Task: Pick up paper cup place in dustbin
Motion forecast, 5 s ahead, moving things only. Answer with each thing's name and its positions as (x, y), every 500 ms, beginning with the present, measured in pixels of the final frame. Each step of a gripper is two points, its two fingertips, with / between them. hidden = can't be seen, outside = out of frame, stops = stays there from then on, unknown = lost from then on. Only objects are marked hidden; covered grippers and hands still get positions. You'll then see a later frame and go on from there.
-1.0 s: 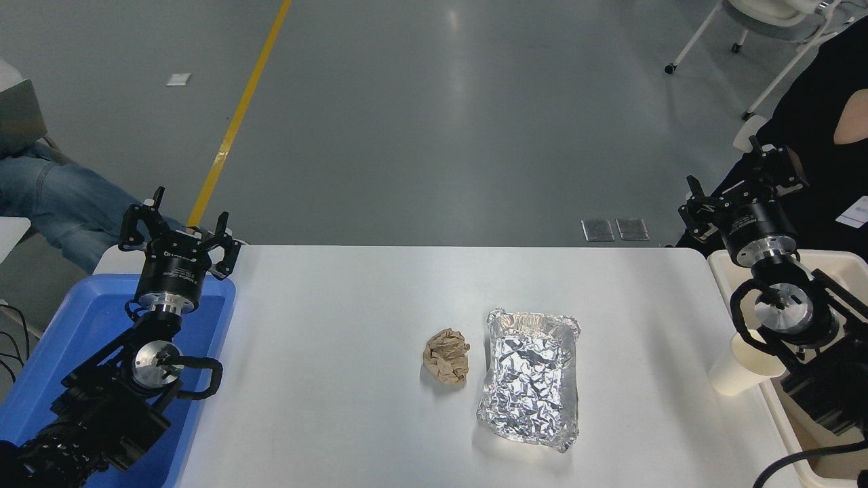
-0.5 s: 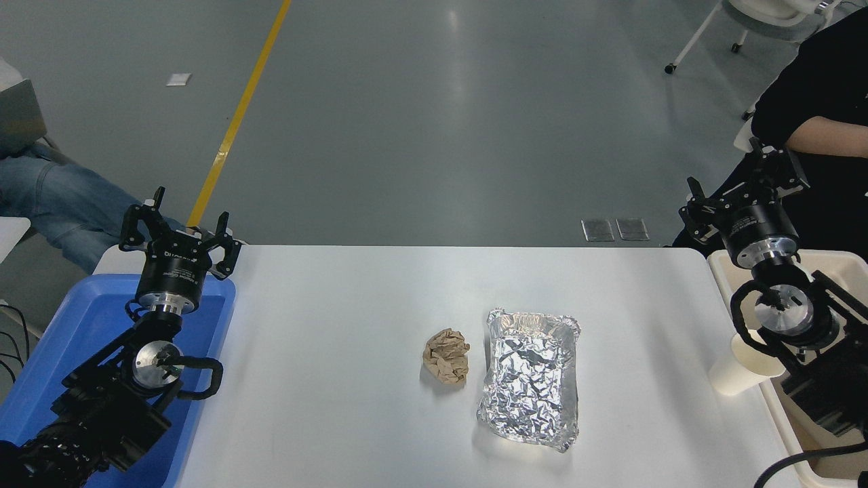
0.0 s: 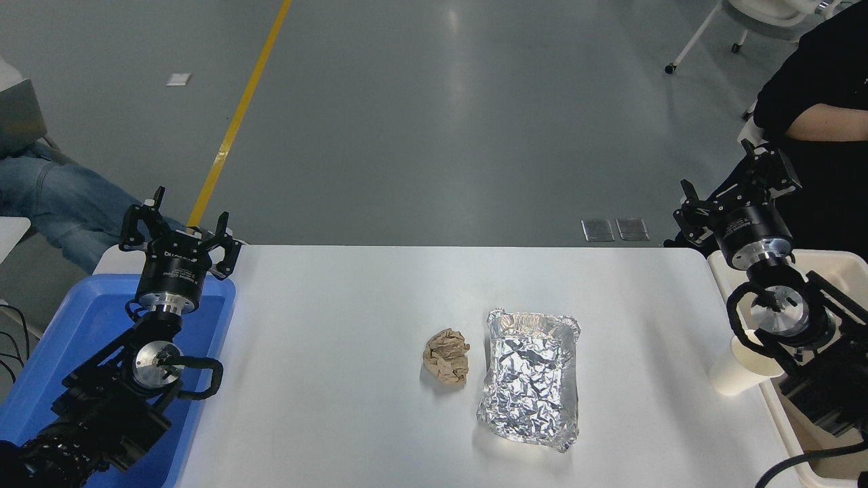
white paper cup: (747, 363) (747, 363) (747, 363) (747, 363) (747, 363) (747, 363) (747, 363) (747, 363) (747, 363) (745, 359) (743, 326)
robot's right gripper: (738, 143)/(684, 181) (742, 119)/(697, 167) (679, 133)/(689, 185) (670, 178)/(725, 206) (685, 241)/(758, 257) (735, 301)/(816, 310) (793, 323)/outside (778, 352)/(848, 372) (761, 363)/(825, 384) (763, 371)/(763, 371) (757, 334)/(757, 334)

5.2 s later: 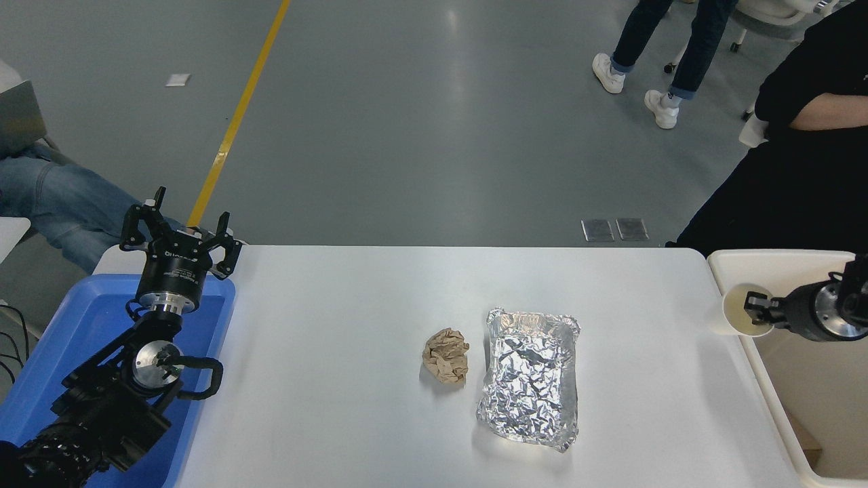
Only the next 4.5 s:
white paper cup: (742, 310) (757, 222) (801, 164) (837, 148) hidden hidden hidden hidden hidden hidden
robot's right gripper: (767, 309)/(767, 309) (785, 213)/(785, 213) (804, 150)/(804, 150) outside outside (861, 329)/outside (836, 291)/outside (685, 158)/(728, 190) (591, 195)/(647, 215) (583, 251)/(650, 266)

